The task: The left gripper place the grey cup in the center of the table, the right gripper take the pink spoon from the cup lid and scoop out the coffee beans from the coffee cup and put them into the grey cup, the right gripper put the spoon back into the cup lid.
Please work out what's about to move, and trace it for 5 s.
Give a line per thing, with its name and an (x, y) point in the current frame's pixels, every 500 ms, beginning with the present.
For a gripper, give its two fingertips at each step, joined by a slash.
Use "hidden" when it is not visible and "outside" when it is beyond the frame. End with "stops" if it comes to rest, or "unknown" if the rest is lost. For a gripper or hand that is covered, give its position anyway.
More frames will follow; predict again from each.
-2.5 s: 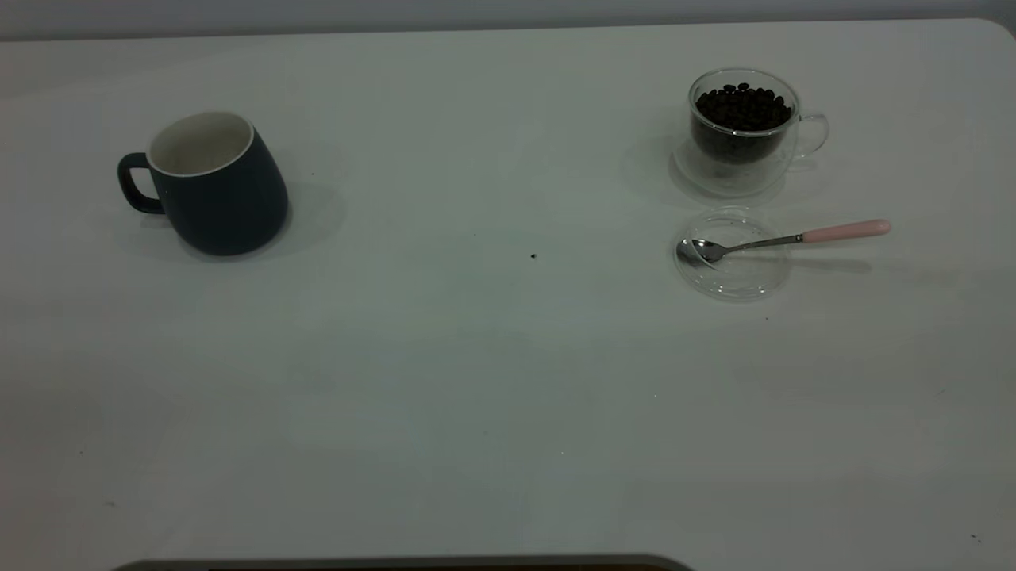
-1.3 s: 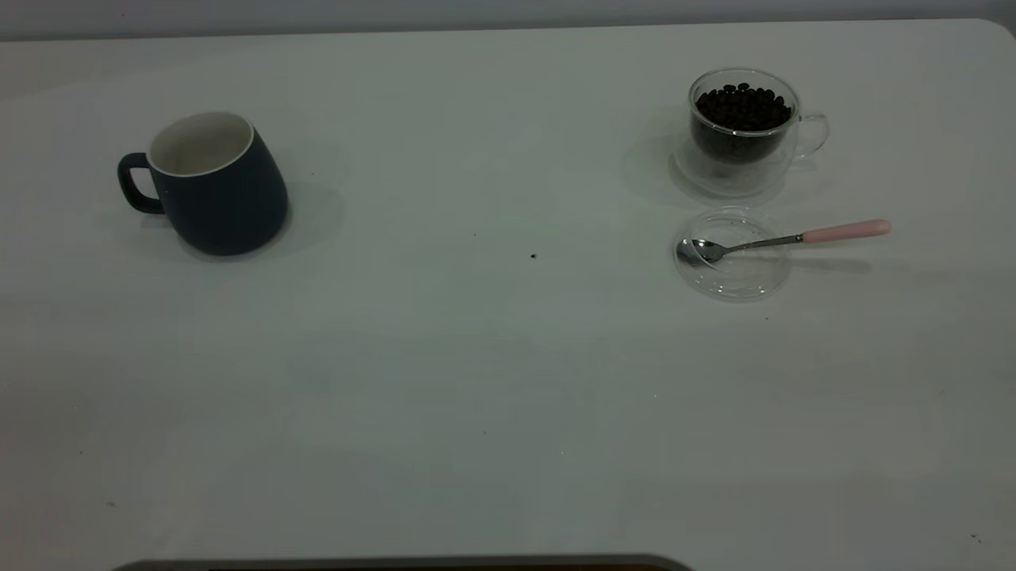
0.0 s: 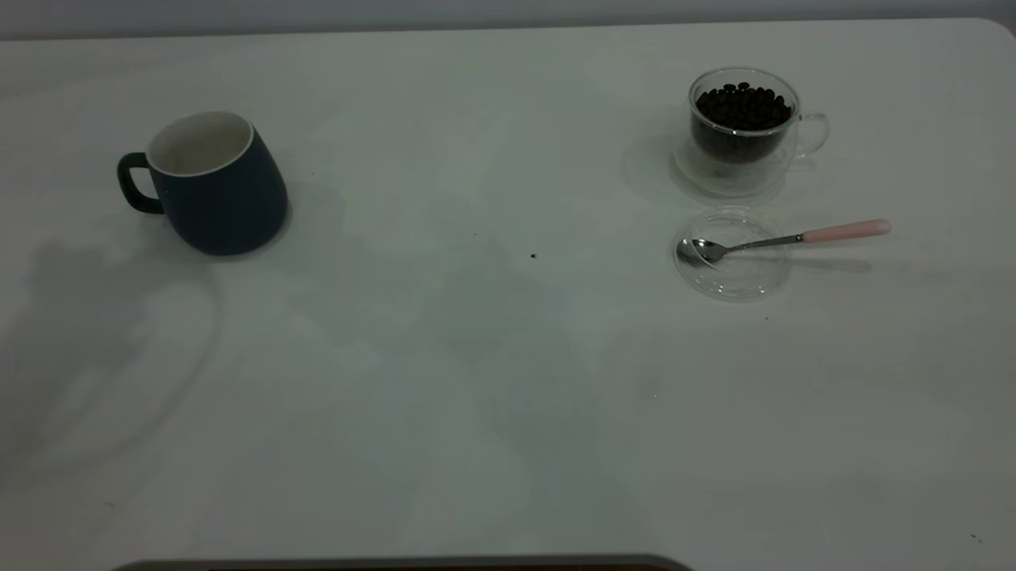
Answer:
dark grey mug: (209, 182) (209, 182) (234, 182) (334, 178) (446, 179) stops
robot's left gripper: outside (43, 83)/(57, 137) (147, 135)/(142, 191) (266, 150)/(264, 207) (396, 145)/(401, 205) outside outside outside outside outside outside

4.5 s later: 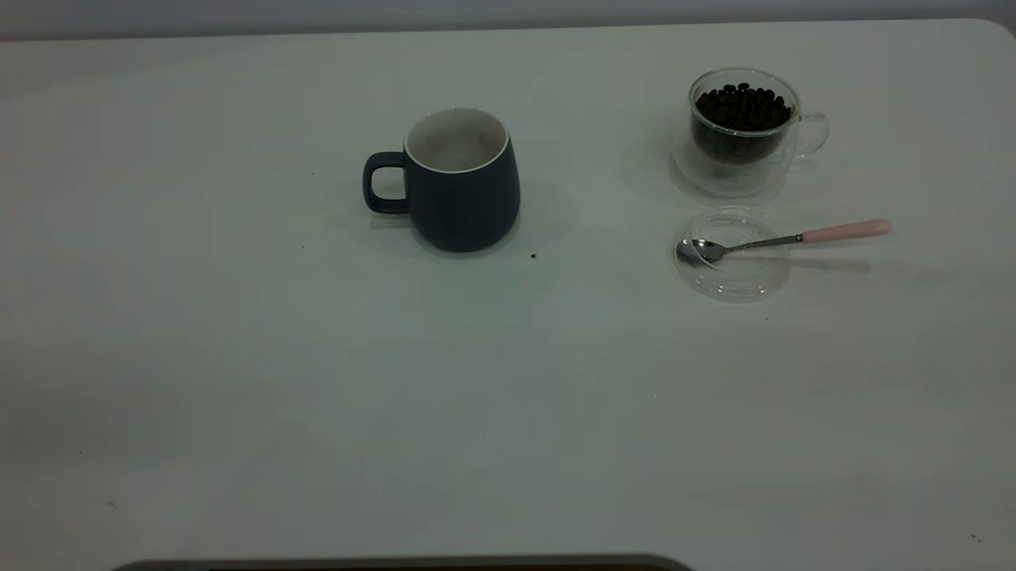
robot's right gripper: outside outside outside outside outside outside outside outside outside outside (928, 171)/(974, 224)

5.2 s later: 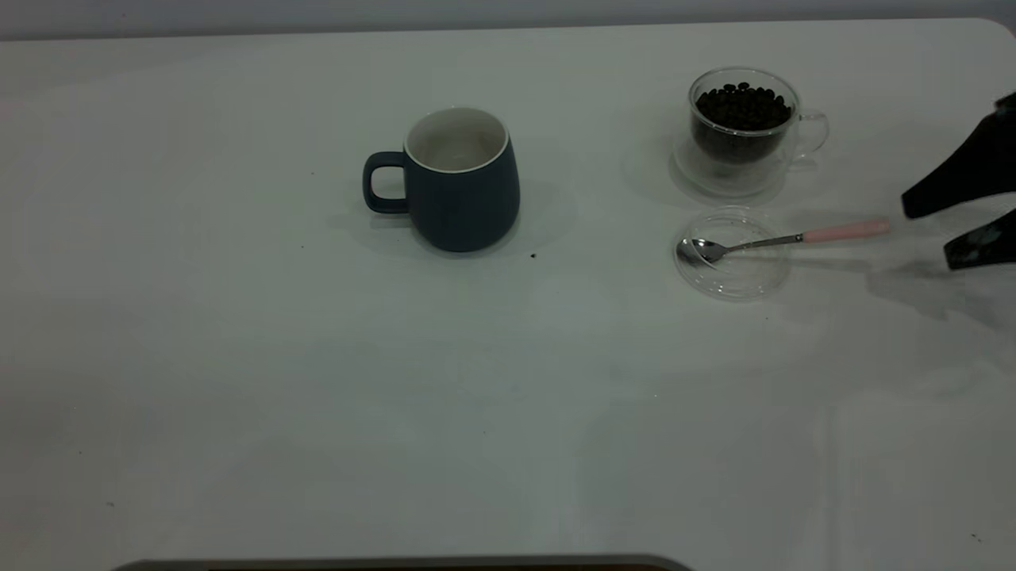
pink-handled spoon: (783, 241) (783, 241) (781, 241) (779, 241) (775, 238) (787, 227) (807, 176) (833, 109) (836, 63) (821, 67) (815, 82)
robot's right gripper: (907, 205)/(949, 253) (856, 221)/(892, 259) (811, 209)/(844, 242) (811, 205)/(837, 237) (813, 207)/(835, 236) (837, 202)/(845, 213) (858, 161)/(863, 169) (903, 38)/(909, 46) (890, 21)/(899, 25) (862, 47)/(870, 49) (848, 66)/(856, 70)

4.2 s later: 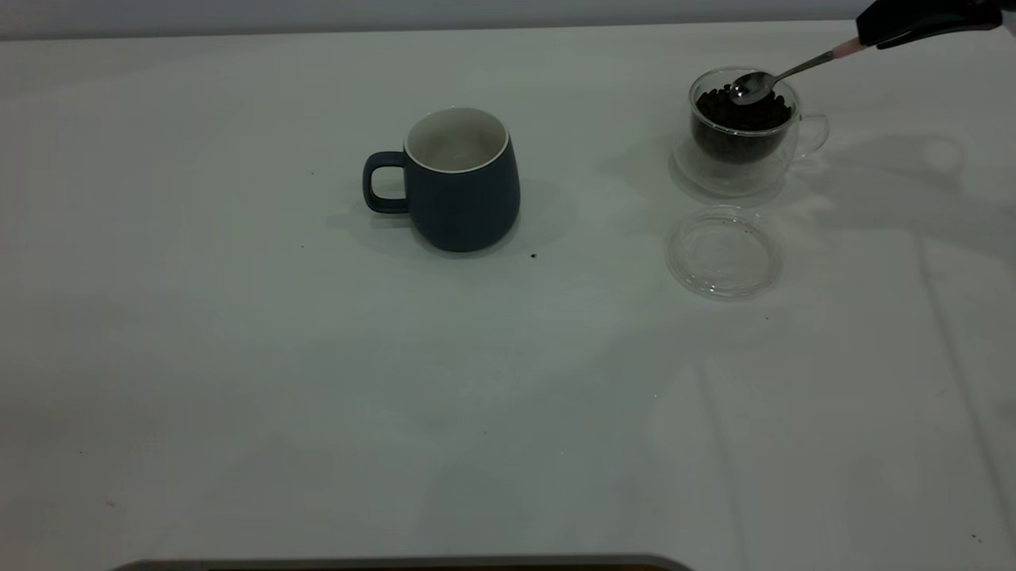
pink-handled spoon: (824, 59) (818, 74) (812, 90) (807, 106) (813, 99) (819, 91) (816, 88) (785, 82) (681, 82) (575, 91) (542, 99)
spoonful of coffee beans: (738, 108) (737, 108) (735, 108) (734, 108) (733, 100) (733, 91) (728, 84) (696, 81) (594, 84) (487, 92) (462, 104)
robot's right gripper: (868, 27)/(877, 30) (852, 64)/(860, 68) (843, 78)/(851, 83) (850, 89)/(857, 97) (866, 91)/(870, 101) (875, 81)/(878, 92) (878, 84)/(879, 95) (843, 80)/(844, 92) (735, 75)/(737, 86) (625, 81)/(629, 92) (593, 88)/(597, 97)

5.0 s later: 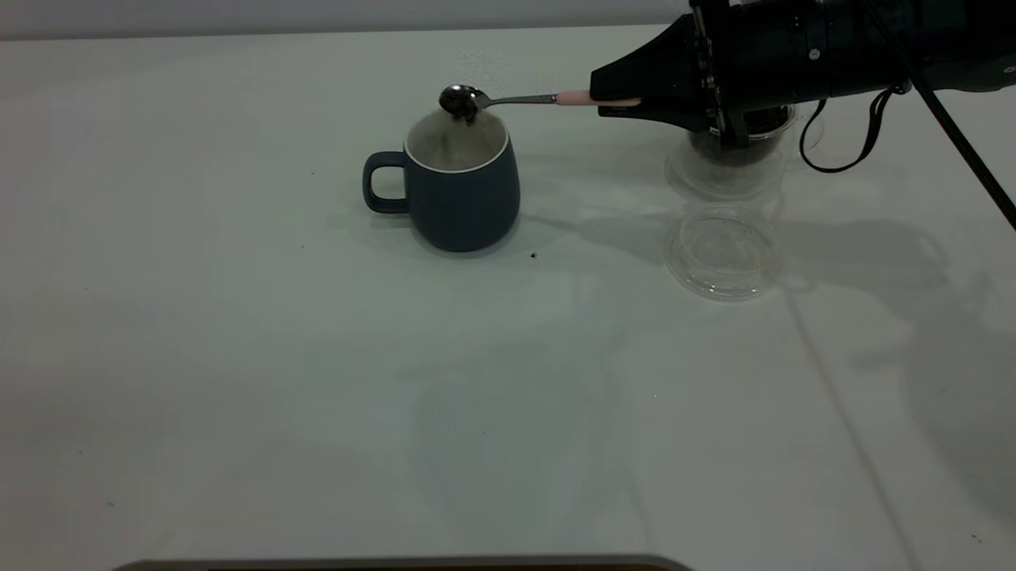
pink-handled spoon: (540, 100) (632, 118) (724, 136) (816, 155) (808, 191) (796, 227) (779, 245) (769, 243) (770, 254) stops
robot's right gripper: (594, 89)/(598, 98) (601, 101)/(605, 104) (652, 32)/(655, 43) (858, 150)/(860, 163) (875, 244)/(877, 256) (859, 261)/(862, 273) (821, 246)/(824, 256) (813, 245)/(817, 256) (805, 229)/(827, 280) (854, 222)/(893, 271) outside

